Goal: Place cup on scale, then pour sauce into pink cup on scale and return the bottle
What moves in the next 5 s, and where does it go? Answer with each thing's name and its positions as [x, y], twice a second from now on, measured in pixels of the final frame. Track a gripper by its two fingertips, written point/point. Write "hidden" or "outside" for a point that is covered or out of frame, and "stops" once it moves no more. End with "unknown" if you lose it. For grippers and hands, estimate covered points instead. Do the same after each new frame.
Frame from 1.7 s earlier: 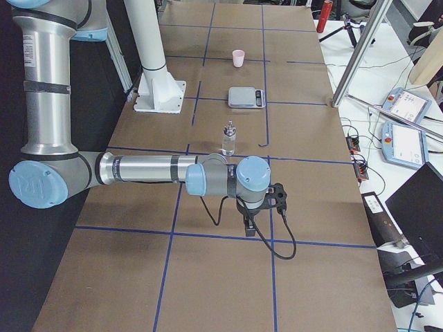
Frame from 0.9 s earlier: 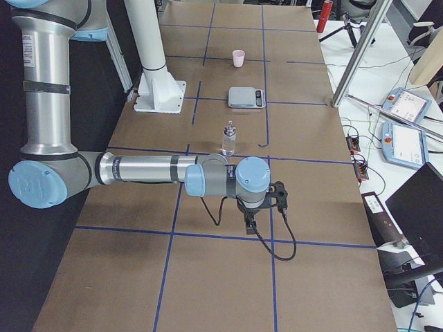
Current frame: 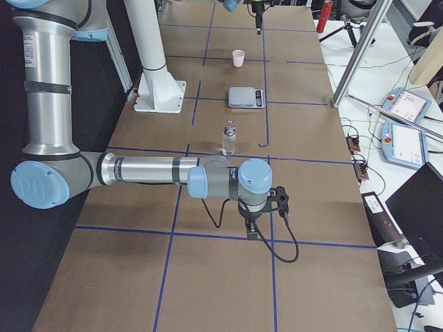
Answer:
pink cup: [238, 58] [238, 58] [238, 58] [238, 58] [239, 57] [244, 54] [248, 50] [247, 66] [245, 82] [244, 88] [244, 89]
robot's left gripper: [261, 31]/[260, 35] [245, 43]/[246, 48] [240, 45]/[241, 51] [238, 48]/[239, 54] [236, 51]/[237, 56] [238, 53]/[238, 53] [247, 46]/[247, 46] [248, 61]/[248, 61] [242, 78]/[243, 79] [242, 84]/[242, 84] [241, 79]/[244, 83]
robot's right gripper: [247, 209]/[250, 234] [247, 214]/[249, 239] [248, 211]/[251, 236] [248, 207]/[251, 232] [249, 207]/[252, 231] [250, 207]/[252, 231] [256, 197]/[259, 221] [258, 193]/[262, 218] [257, 194]/[261, 218] [257, 194]/[260, 219] [257, 190]/[261, 214]

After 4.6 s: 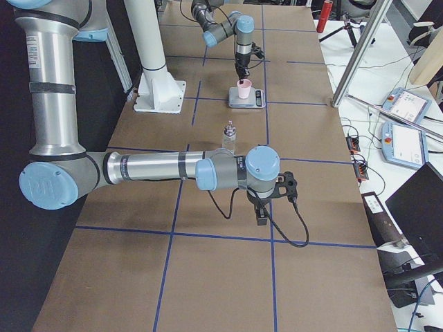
robot's left gripper: [242, 84]/[242, 84] [243, 75]/[247, 79] [254, 50]/[259, 56] [264, 34]/[268, 40] [268, 28]/[271, 34] [266, 25]/[267, 32] [268, 19]/[266, 27] stops
robot's right gripper: [256, 195]/[260, 219] [258, 185]/[262, 209] [242, 144]/[242, 166] [220, 104]/[215, 121] [211, 102]/[206, 117] [216, 120]/[214, 133] [222, 138]/[220, 152] [223, 138]/[222, 152] [225, 138]/[224, 151] [230, 138]/[229, 151] [236, 137]/[234, 149]

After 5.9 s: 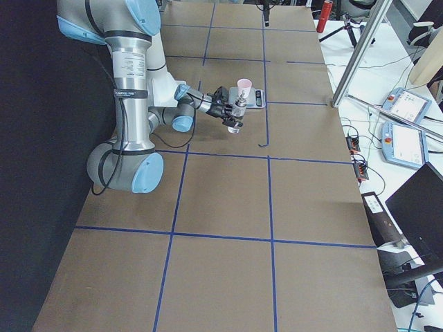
clear glass sauce bottle with metal spout: [237, 115] [241, 103] [244, 93] [247, 91] [249, 96] [252, 92] [256, 87] [254, 85] [249, 84] [244, 84] [243, 81]
robot's left gripper: [269, 19]/[268, 27] [269, 19]/[268, 27] [272, 10]/[269, 19] [276, 2]/[270, 10] stops
robot's right gripper: [241, 117]/[243, 125] [244, 107]/[247, 113] [249, 100]/[253, 100] [251, 98]/[255, 93] [253, 102]/[258, 94] [257, 98]/[261, 87] [261, 93]/[265, 80] [262, 92]/[265, 79] [257, 94]/[260, 85] [248, 93]/[251, 93] [246, 86]/[249, 91]

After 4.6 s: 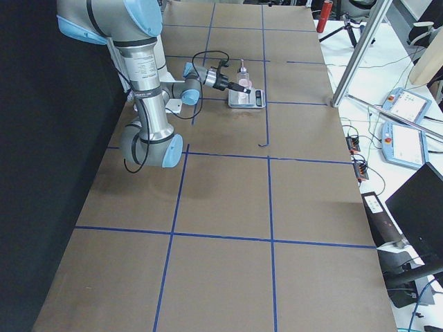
clear glass sauce bottle with metal spout: [243, 84] [243, 80] [245, 90] [247, 103] [249, 114] [250, 125] [250, 137] [250, 141] [250, 143] stops
robot's right gripper: [247, 92]/[251, 92] [247, 85]/[249, 90] [250, 85]/[252, 93] [253, 98]/[255, 108] [254, 122]/[255, 132] [256, 134]/[255, 144] [257, 141]/[256, 151] [257, 141]/[255, 151] [256, 144]/[255, 154] [256, 144]/[254, 155] [254, 142]/[252, 156]

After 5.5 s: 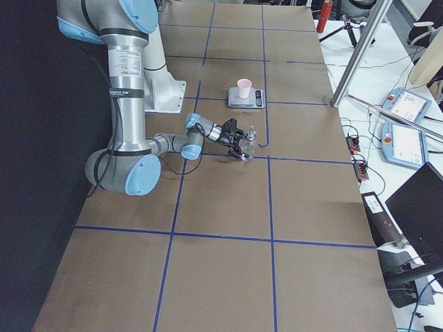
robot's left gripper: outside/[274, 6] outside/[274, 6] outside/[274, 6] outside/[274, 6] outside/[274, 6] outside/[274, 1] outside outside outside stops
robot's right gripper: [250, 142]/[249, 156] [247, 139]/[246, 153] [244, 135]/[242, 148] [233, 129]/[231, 141] [230, 124]/[229, 138] [241, 143]/[245, 161] [245, 175]/[251, 196] [240, 204]/[245, 226] [242, 212]/[246, 236] [245, 203]/[247, 228] [244, 203]/[245, 227]

